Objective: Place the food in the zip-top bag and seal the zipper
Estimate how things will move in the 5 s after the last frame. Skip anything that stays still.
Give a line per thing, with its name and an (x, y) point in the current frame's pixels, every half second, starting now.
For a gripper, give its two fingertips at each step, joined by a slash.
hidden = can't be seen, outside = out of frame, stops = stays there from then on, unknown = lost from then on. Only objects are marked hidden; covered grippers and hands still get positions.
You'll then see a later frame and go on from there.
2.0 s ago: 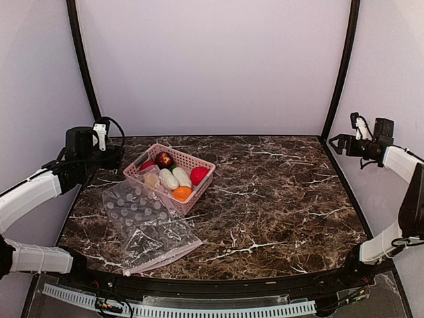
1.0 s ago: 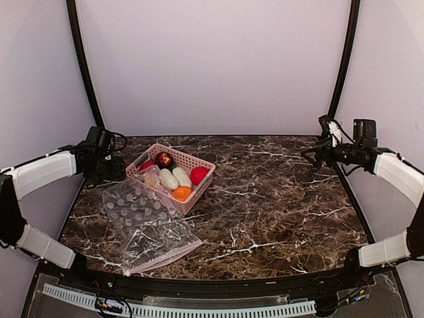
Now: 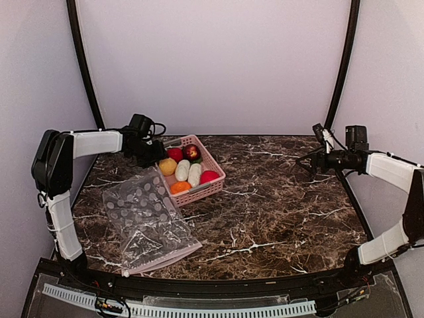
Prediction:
pink plastic basket: (189, 170) (218, 165) (220, 164) (223, 165) (239, 170) (271, 169) (279, 170) stops
yellow lemon: (168, 166) (203, 155) (206, 154) (207, 154) (221, 162) (253, 160) (261, 162) stops
red round fruit: (175, 155) (215, 147) (218, 146) (218, 147) (229, 153) (262, 152) (269, 153) stops
dark red apple: (191, 152) (231, 150) (234, 150) (235, 150) (247, 153) (280, 153) (286, 156) stops
white radish: (183, 170) (215, 163) (218, 162) (220, 162) (235, 169) (267, 168) (274, 169) stops
white radish: (195, 174) (224, 170) (227, 170) (229, 170) (246, 175) (277, 175) (284, 177) stops
orange: (180, 189) (204, 178) (205, 178) (209, 178) (228, 186) (259, 185) (267, 186) stops
red round fruit: (209, 179) (234, 178) (236, 178) (239, 178) (258, 183) (289, 183) (296, 185) stops
robot's left gripper: (156, 164)/(169, 157) (191, 165)/(205, 160) (152, 155)/(169, 152) (145, 158)/(161, 156) (143, 166)/(159, 163) (147, 173)/(165, 175) (160, 194)/(174, 206) (159, 234)/(169, 255) (155, 234)/(163, 254) (158, 233)/(165, 253) (152, 231)/(155, 243)
robot's right gripper: (297, 161)/(308, 155) (287, 149)/(297, 144) (249, 153)/(261, 152) (244, 159)/(250, 159) (264, 161)/(265, 161) (301, 165)/(302, 166) (299, 161)/(310, 161) (296, 168)/(304, 165) (293, 172)/(299, 168) stops

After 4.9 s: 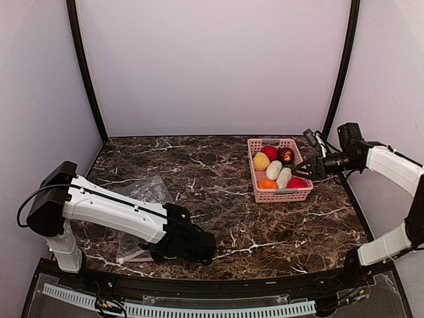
clear zip-top bag: (148, 221) (150, 211) (155, 198) (156, 198) (156, 199) (156, 198) (158, 190) (182, 173) (200, 163) (204, 161) (202, 166)
robot's left gripper: (153, 232)/(157, 245) (160, 225)/(162, 232) (184, 186)/(184, 186) (186, 176)/(202, 185) (179, 203)/(191, 216) (178, 206)/(182, 211) (181, 197)/(181, 197) (201, 169)/(201, 169) (220, 158)/(220, 158) (226, 153)/(226, 153) (216, 152)/(216, 152)
robot's right gripper: (293, 172)/(297, 168) (293, 172)/(297, 167) (278, 155)/(281, 150) (259, 161)/(263, 159) (267, 154)/(273, 151) (267, 154)/(273, 151) (276, 150)/(283, 144) (281, 156)/(291, 146) (253, 146)/(259, 143) (232, 148)/(240, 148) (235, 148)/(242, 148)

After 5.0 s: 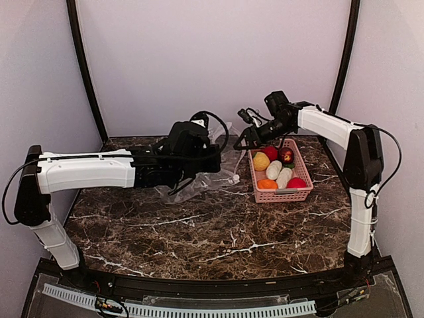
pink plastic basket: (279, 170) (279, 170) (279, 170) (279, 170) (279, 170) (279, 169) (253, 185) (244, 191) stops
clear zip-top bag: (202, 166) (195, 171) (200, 179) (203, 184) (203, 186) (203, 186) (193, 185) (181, 184) (183, 177) (190, 172) (179, 195)
yellow lemon: (261, 162) (261, 162) (261, 162) (261, 162) (261, 161) (271, 151) (267, 158) (263, 156) (241, 151) (226, 152) (217, 159)
red round fruit: (269, 153) (269, 153) (269, 153) (269, 153) (270, 153) hidden (226, 174) stops
dark red apple: (286, 156) (286, 156) (286, 156) (286, 156) (287, 156) (283, 158) (255, 166) (246, 169) stops
white radish: (274, 170) (274, 170) (274, 170) (274, 170) (274, 170) (278, 169) (247, 184) (233, 191) stops
white radish: (284, 177) (284, 177) (284, 177) (284, 177) (284, 177) (286, 177) (259, 190) (249, 195) stops
orange: (267, 186) (267, 186) (267, 186) (267, 186) (267, 186) (278, 187) (248, 206) (237, 212) stops
red round fruit: (297, 185) (297, 185) (297, 185) (297, 185) (297, 185) (299, 188) (276, 200) (268, 204) stops
robot's left gripper: (216, 152)/(216, 152) (208, 172)/(208, 172) (221, 176)/(221, 176) (220, 182)/(220, 182) (218, 185)/(218, 185) (219, 184)/(219, 184) (223, 180)/(223, 180) (203, 179)/(203, 179) (202, 170)/(202, 170) (212, 160)/(212, 160) (209, 166)/(209, 166)
robot's right gripper: (235, 148)/(242, 148) (253, 147)/(256, 140) (266, 163)/(271, 156) (261, 162)/(267, 151) (257, 164)/(262, 154) (264, 159)/(270, 150) (264, 152)/(269, 144) (261, 159)/(265, 152) (241, 148)/(239, 141) (227, 147)/(226, 147) (215, 153)/(221, 154)

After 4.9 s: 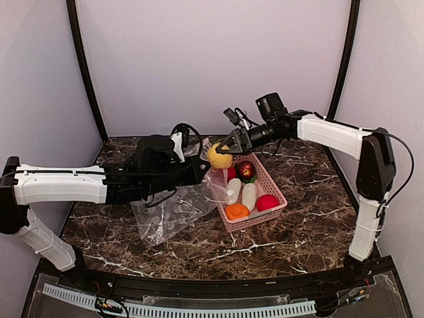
pink plastic basket: (244, 191) (244, 191) (244, 191) (244, 191) (244, 191) (253, 192) (277, 184) (290, 180) stops
clear zip-top bag: (179, 195) (181, 193) (177, 189) (173, 188) (169, 189) (165, 193) (167, 196) (175, 189) (181, 186) (172, 193) (170, 194)
yellow lemon: (220, 156) (195, 187) (159, 213) (146, 221) (141, 223) (134, 225) (134, 225) (145, 220) (151, 215) (136, 216) (133, 216)
red round fruit: (226, 174) (226, 174) (226, 174) (226, 174) (226, 174) (230, 181) (260, 171) (273, 163) (270, 162) stops
dark red apple: (246, 170) (246, 170) (246, 170) (246, 170) (246, 170) (248, 174) (277, 167) (293, 162) stops
white radish: (233, 191) (233, 191) (233, 191) (233, 191) (233, 191) (241, 196) (265, 187) (277, 180) stops
white radish: (249, 195) (249, 195) (249, 195) (249, 195) (249, 195) (261, 196) (284, 189) (295, 185) stops
orange: (237, 212) (237, 212) (237, 212) (237, 212) (237, 212) (256, 215) (275, 203) (282, 197) stops
red round fruit: (268, 204) (268, 204) (268, 204) (268, 204) (268, 204) (282, 202) (301, 197) (309, 194) stops
robot's left gripper: (209, 165)/(209, 165) (209, 164)/(209, 164) (199, 165)/(199, 165) (196, 166)/(196, 166) (189, 169)/(189, 169) (186, 174)/(186, 174) (188, 177)/(188, 177) (196, 177)/(196, 177) (208, 175)/(208, 175) (196, 182)/(196, 182) (192, 181)/(192, 181)
robot's right gripper: (217, 151)/(222, 153) (209, 161)/(219, 159) (218, 153)/(225, 150) (213, 163)/(220, 161) (252, 157)/(263, 153) (266, 174)/(268, 174) (300, 168)/(302, 168) (310, 158)/(322, 158) (289, 156)/(299, 152) (275, 155)/(284, 152) (267, 162)/(277, 159)

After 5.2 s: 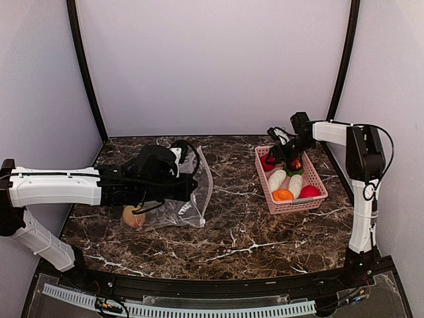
clear zip-top bag: (171, 194) (180, 201) (184, 200) (189, 197) (199, 199) (206, 197) (209, 195) (207, 195) (203, 192) (207, 179) (206, 173)
yellow lemon: (134, 216) (139, 217) (144, 216) (149, 215) (157, 216) (167, 217) (170, 219) (169, 219) (165, 219) (171, 210) (175, 199)
red round fruit: (268, 162) (268, 162) (270, 159) (268, 150) (248, 157) (245, 165) (239, 176) (205, 210) (187, 216) (190, 206) (191, 198)
robot's left gripper: (196, 184)/(196, 184) (208, 193)/(208, 193) (211, 192)/(211, 192) (217, 188)/(217, 188) (230, 187)/(230, 187) (235, 182)/(235, 182) (234, 180)/(234, 180) (231, 179)/(231, 179) (227, 177)/(227, 177) (221, 164)/(221, 164) (213, 164)/(213, 164)
robot's right gripper: (266, 162)/(276, 159) (264, 163)/(274, 161) (268, 161)/(277, 159) (270, 150)/(276, 147) (253, 161)/(251, 156) (248, 171)/(248, 165) (244, 176)/(247, 168) (241, 176)/(246, 164) (243, 176)/(248, 167) (240, 147)/(240, 146) (240, 149)/(246, 144)

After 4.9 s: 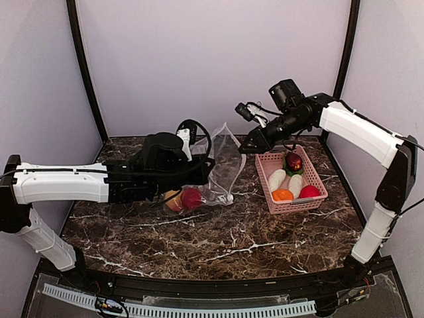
clear zip-top bag: (207, 172) (205, 176) (206, 176) (206, 179) (207, 181) (207, 181) (207, 182) (207, 182) (209, 187) (215, 182) (220, 174)
yellow lemon: (175, 199) (176, 199) (176, 199) (176, 199) (177, 199) (177, 199) (177, 199) (177, 199) (178, 199) (180, 199) (191, 199)
red round fruit: (191, 198) (193, 199) (194, 200) (194, 201) (195, 202) (195, 202) (195, 202) (195, 202) (197, 203) (197, 201) (208, 199)
dark red apple: (294, 162) (294, 162) (294, 162) (294, 162) (293, 163) (289, 164) (287, 164) stops
white radish: (277, 180) (277, 180) (277, 180) (277, 180) (276, 179) (273, 178) (272, 177) (273, 167) (278, 141) (255, 139) (250, 137)
robot's left gripper: (213, 162)/(213, 162) (215, 168)/(215, 168) (217, 170)/(217, 170) (217, 174)/(217, 174) (218, 175)/(218, 175) (219, 176)/(219, 176) (219, 176)/(219, 176) (219, 177)/(219, 177) (220, 180)/(220, 180) (237, 171)/(237, 171) (240, 161)/(240, 161)
robot's right gripper: (240, 151)/(244, 147) (270, 134)/(279, 129) (283, 157)/(294, 154) (283, 172)/(292, 174) (276, 171)/(286, 174) (268, 174)/(278, 176) (267, 172)/(274, 174) (269, 163)/(275, 164) (277, 134)/(282, 133) (256, 132)/(257, 129) (250, 131)/(253, 126)

